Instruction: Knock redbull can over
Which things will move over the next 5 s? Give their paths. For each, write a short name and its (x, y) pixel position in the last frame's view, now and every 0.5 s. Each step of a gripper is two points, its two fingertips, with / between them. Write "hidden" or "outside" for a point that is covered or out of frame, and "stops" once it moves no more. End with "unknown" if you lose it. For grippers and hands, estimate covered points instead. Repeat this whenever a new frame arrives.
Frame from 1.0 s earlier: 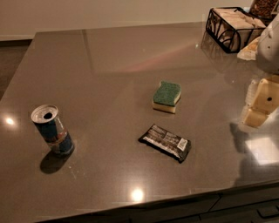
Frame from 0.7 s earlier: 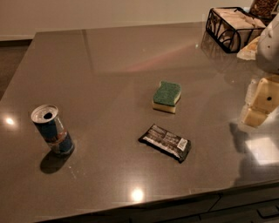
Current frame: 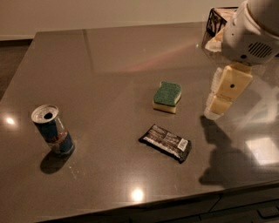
Red Bull can: (53, 130) (53, 130) (53, 130) (53, 130) (53, 130) (53, 130) (53, 130) (53, 130) (53, 132) (58, 122) (68, 106)
robot gripper: (211, 116)/(208, 47) (173, 116)/(173, 47) (137, 125)/(139, 53) (109, 143)/(114, 65) (77, 155)/(91, 78) (56, 162)/(73, 87) (41, 166)/(61, 93) (32, 161)/(51, 101) (32, 144)/(37, 116) (39, 128)/(45, 107) (51, 107)/(56, 88)

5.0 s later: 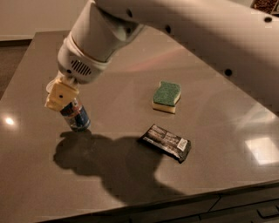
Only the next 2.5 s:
Red Bull can: (68, 106) (82, 94) (95, 91) (99, 91) (102, 92) (105, 95)
robot gripper: (51, 107)/(56, 88) (67, 98)/(71, 79) (81, 96)/(84, 78) (87, 99)/(89, 81) (91, 104)/(93, 85) (94, 109)/(95, 89)

